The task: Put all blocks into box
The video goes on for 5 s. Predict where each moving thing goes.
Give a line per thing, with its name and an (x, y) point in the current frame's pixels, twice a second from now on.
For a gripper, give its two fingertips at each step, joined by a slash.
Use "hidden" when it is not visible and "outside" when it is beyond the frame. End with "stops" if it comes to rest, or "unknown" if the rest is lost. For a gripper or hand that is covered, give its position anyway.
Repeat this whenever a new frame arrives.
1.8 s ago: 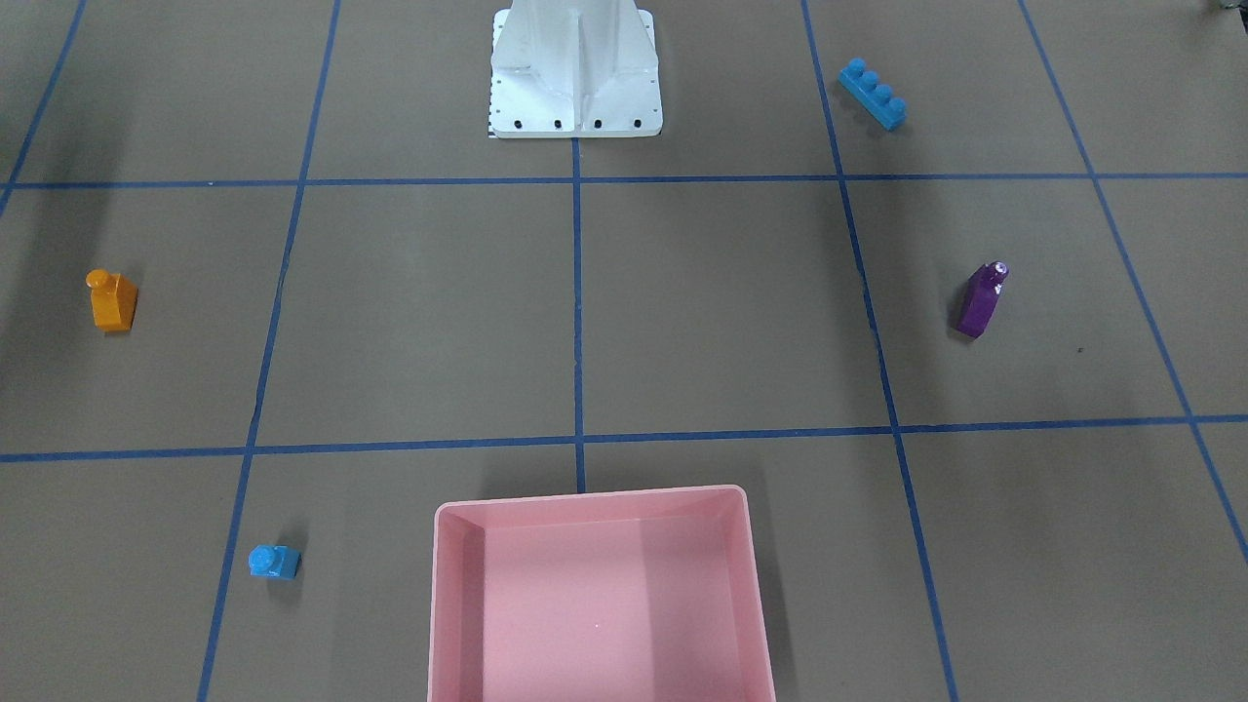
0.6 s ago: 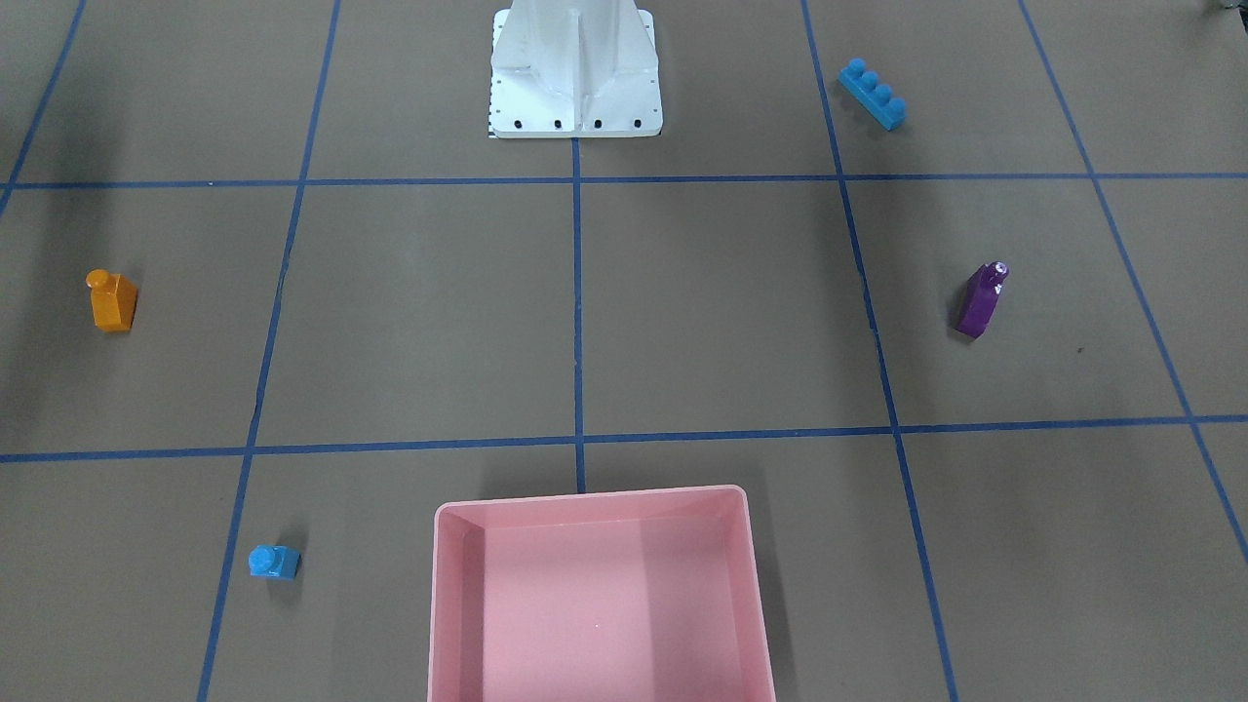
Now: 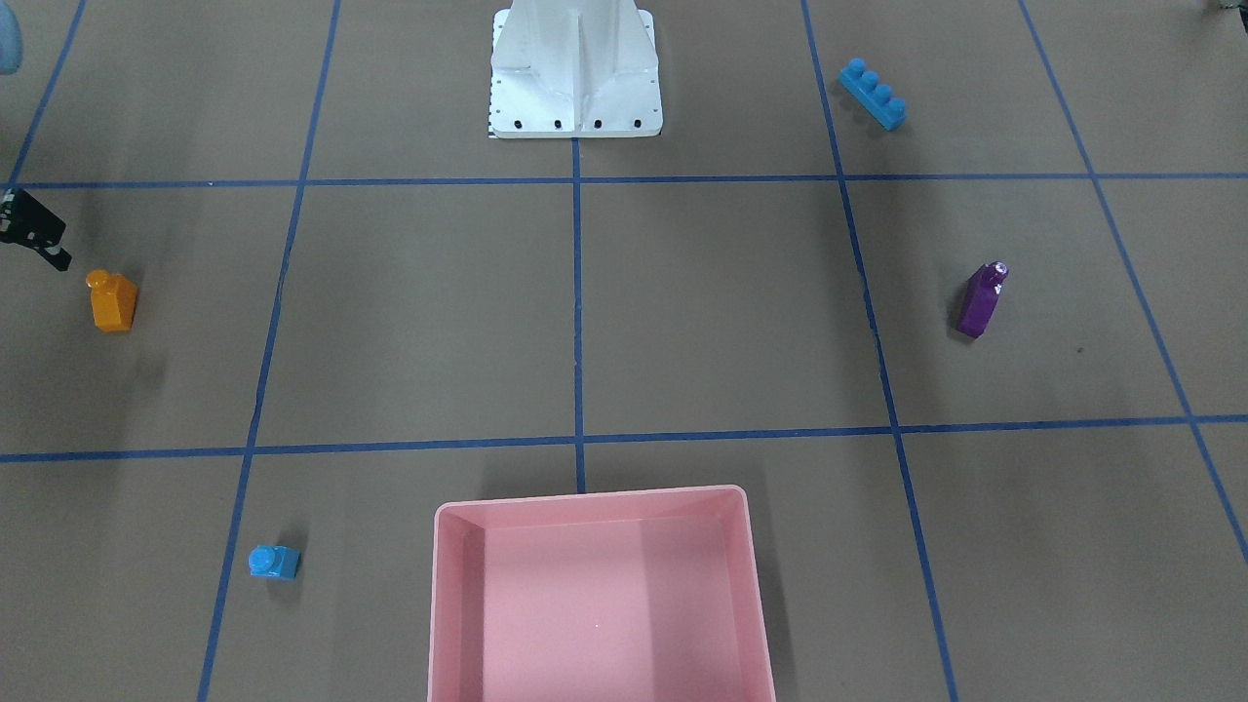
orange block: (111, 300) (111, 300) (111, 300) (114, 300) (131, 301) (175, 352) (256, 462) (358, 561) (458, 613) (508, 596) (558, 580)
robot's right gripper: (74, 271)/outside (130, 287)/(57, 292) (139, 295)/(73, 300) (130, 300)/(100, 303) (144, 296)/(118, 300) (177, 332)/(150, 336) (263, 443)/(233, 447) (375, 564)/(341, 564) (480, 598)/(445, 596) (518, 583)/(480, 582) (542, 584)/(452, 581)

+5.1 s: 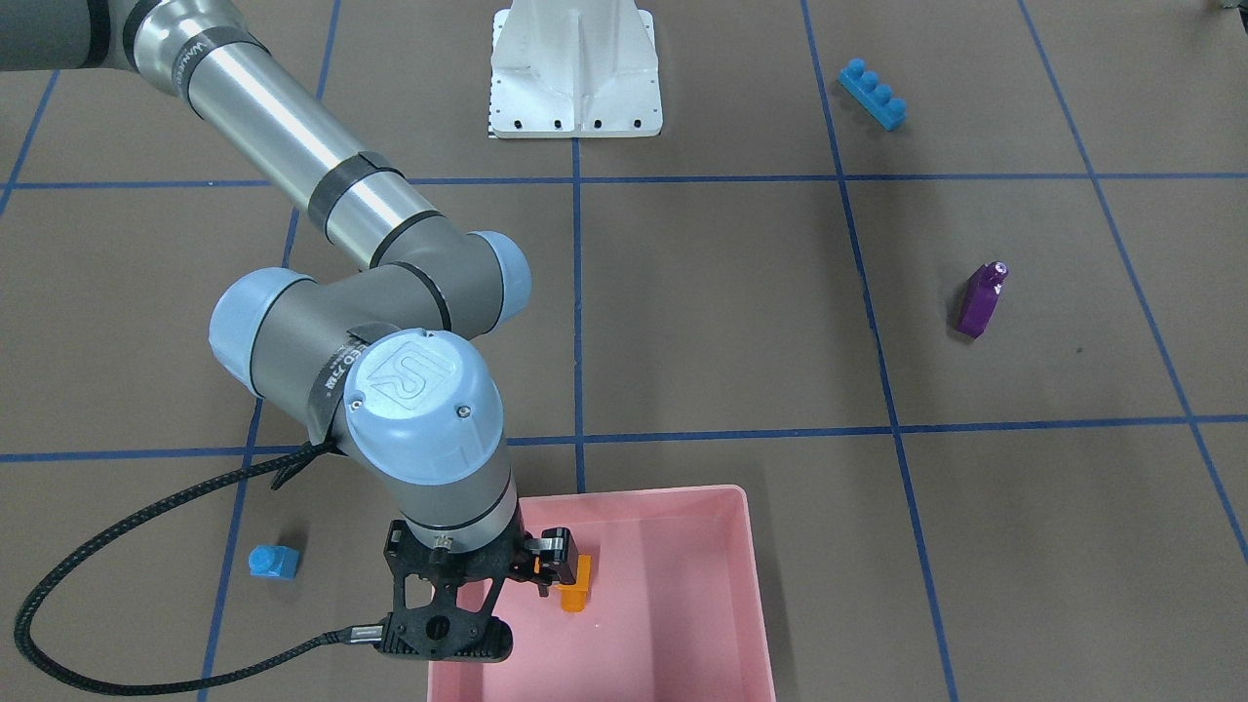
purple block: (981, 298) (981, 298) (981, 298) (981, 298) (981, 298) (981, 298) (974, 297) (937, 312) (893, 332) (843, 377) (777, 492)
robot's left gripper: outside outside outside/(1189, 253) (1097, 300)/(1030, 268) (1035, 302)/(974, 271) (1017, 300)/(961, 271) (994, 293)/(970, 280) (972, 288)/(949, 280) (906, 315)/(881, 309) (812, 382)/(784, 379) (757, 488)/(725, 489)
robot's right gripper: (542, 586)/(448, 582) (491, 564)/(390, 557) (284, 460)/(184, 461) (52, 312)/outside outside outside outside outside outside outside (2, 341)/outside

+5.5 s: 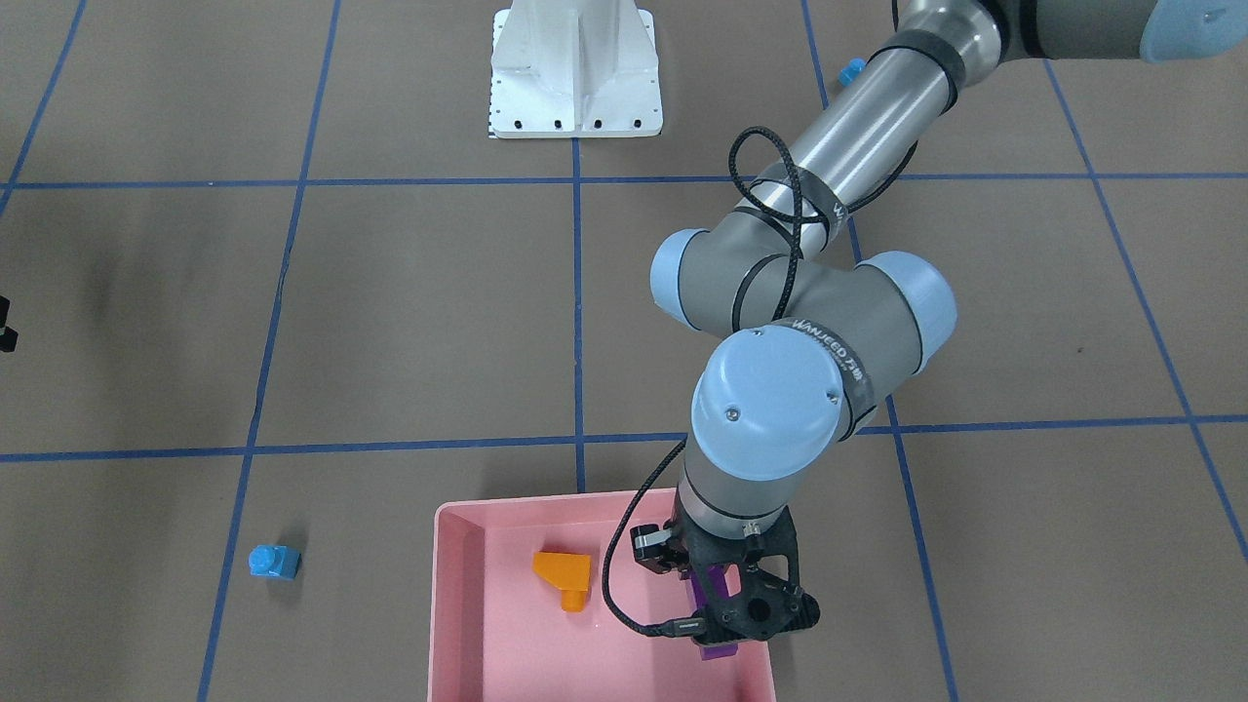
purple block: (712, 606) (695, 599) (678, 591) stops
small blue block: (273, 562) (273, 562) (273, 562) (273, 562) (273, 562) (273, 562) (273, 562) (273, 562) (278, 567) (289, 581) (331, 595)
robot's left gripper: (721, 562)/(688, 566) (705, 562)/(671, 564) (718, 550)/(630, 550) (762, 518)/(675, 509) (922, 468)/(838, 444) (968, 443)/(885, 416) stops
robot's right gripper: (11, 346)/outside (18, 345)/outside (28, 352)/outside (96, 402)/(3, 416) (207, 488)/(118, 500) (296, 560)/(214, 560) (314, 566)/(250, 564) (297, 567)/(258, 565) (295, 567)/(265, 566) (295, 580)/(264, 579) (365, 615)/(333, 606)

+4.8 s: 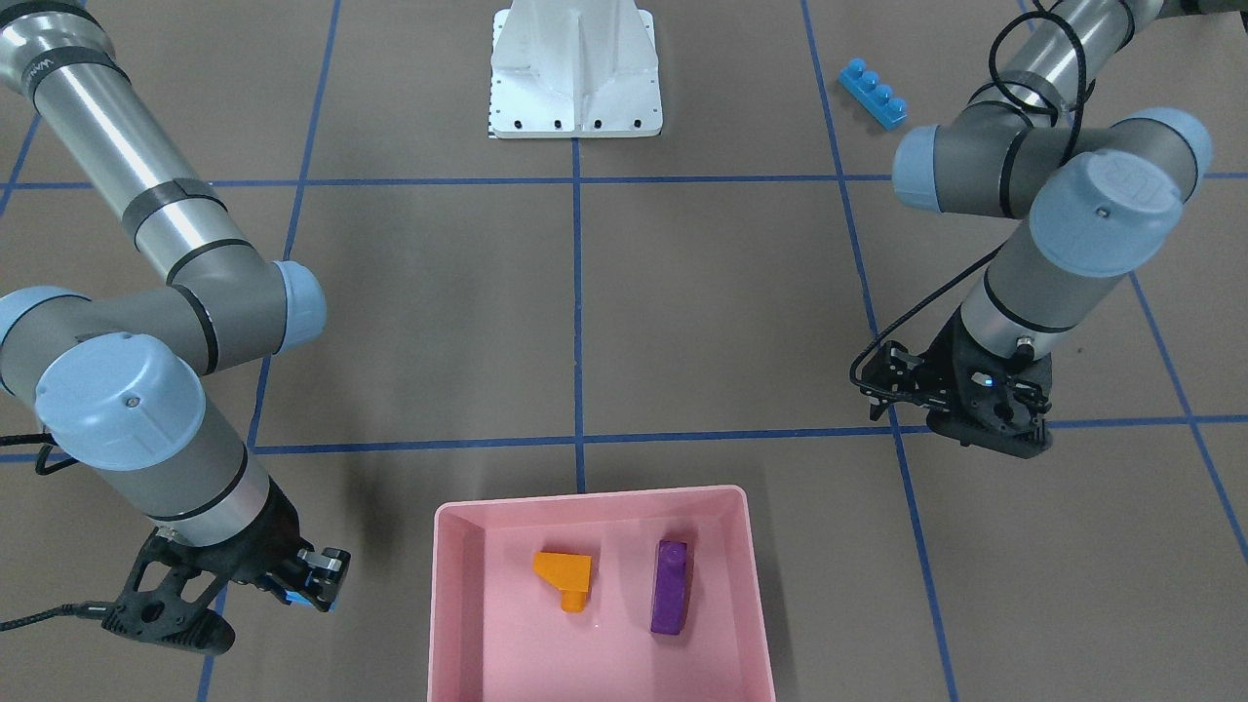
small blue block: (296, 589) (380, 604) (464, 620) (509, 625) stops
robot's left gripper: (961, 439)/(879, 415) (960, 439)/(878, 415) (960, 438)/(877, 416) (968, 413)/(885, 396) (1022, 318)/(945, 311) (979, 228)/(914, 230) (925, 149)/(867, 155) (906, 97)/(850, 105) (905, 98)/(851, 106) (895, 102)/(849, 107) (878, 89)/(858, 91)
robot's right gripper: (324, 601)/(292, 596) (432, 639)/(400, 625) (517, 641)/(468, 620) (481, 608)/(388, 580) (335, 529)/(238, 512) (166, 410)/(68, 405) (127, 354)/(30, 353) stops

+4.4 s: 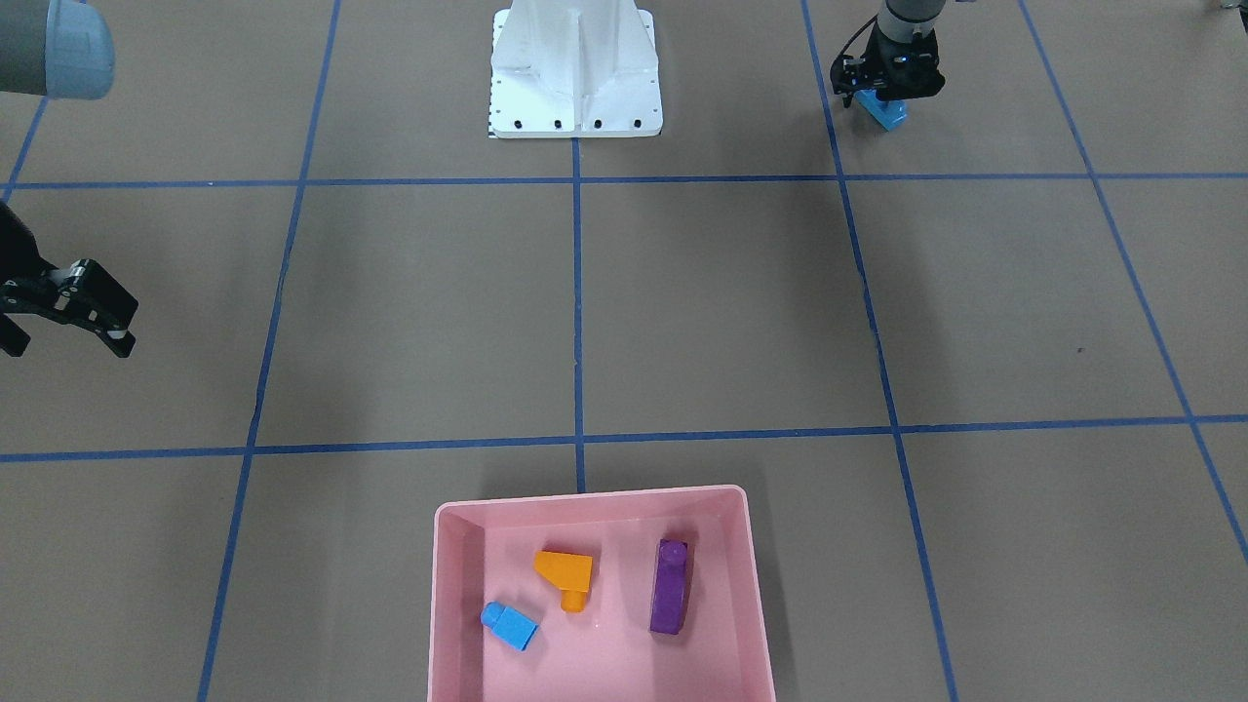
purple block: (669, 587) (669, 587) (669, 587) (669, 587) (669, 587) (669, 587) hidden hidden (675, 587) (694, 587) (714, 587)
long blue block: (874, 94) (869, 101) (864, 107) (853, 132) (815, 238) (776, 343) (723, 460) (662, 583) (634, 591) (612, 598) (593, 604)
robot's left gripper: (898, 102)/(849, 108) (879, 97)/(855, 99) (878, 81)/(857, 82) (856, 124)/(836, 125) (830, 194)/(806, 193) (788, 319)/(759, 320) (715, 458)/(682, 465) (665, 551)/(631, 560) (664, 556)/(630, 564) (681, 536)/(593, 551) (733, 514)/(644, 515)

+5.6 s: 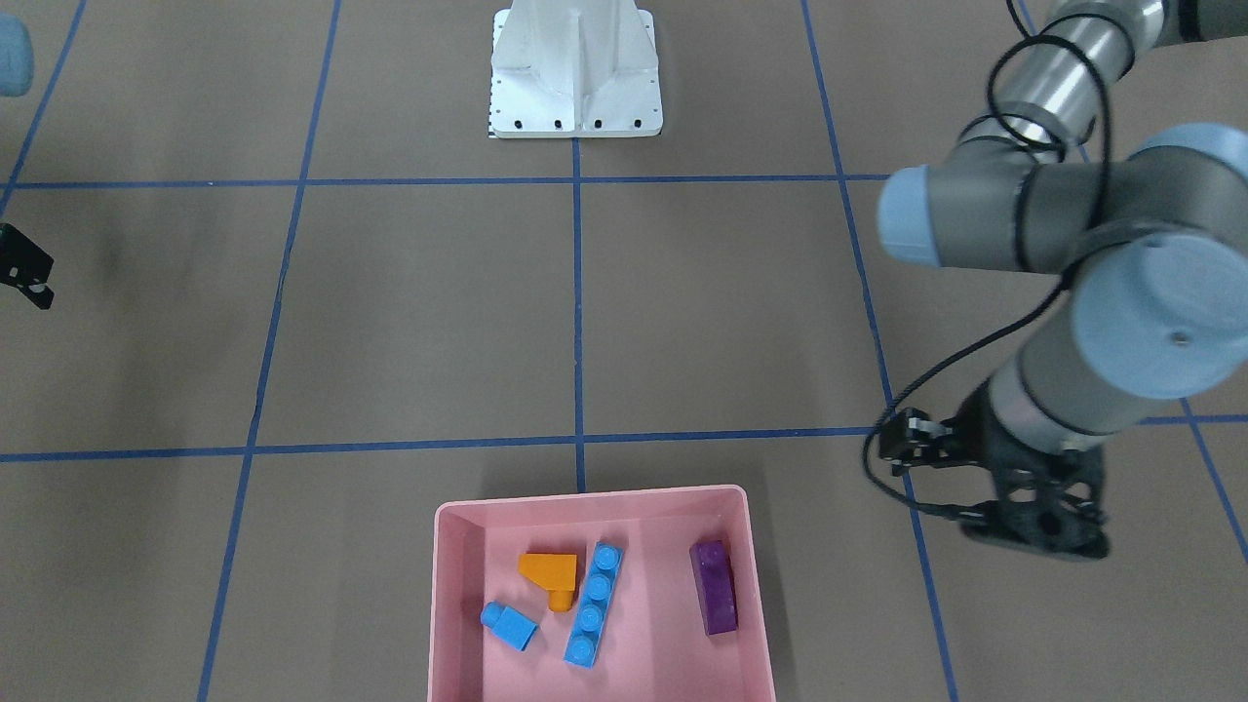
robot's left gripper: (995, 486)/(901, 467) outside/(1158, 410) outside/(1237, 331) outside/(1237, 320) outside/(1236, 311) outside/(1233, 296) outside/(1230, 287) stops
robot's right gripper: (45, 305)/outside outside outside outside outside outside outside outside outside outside outside

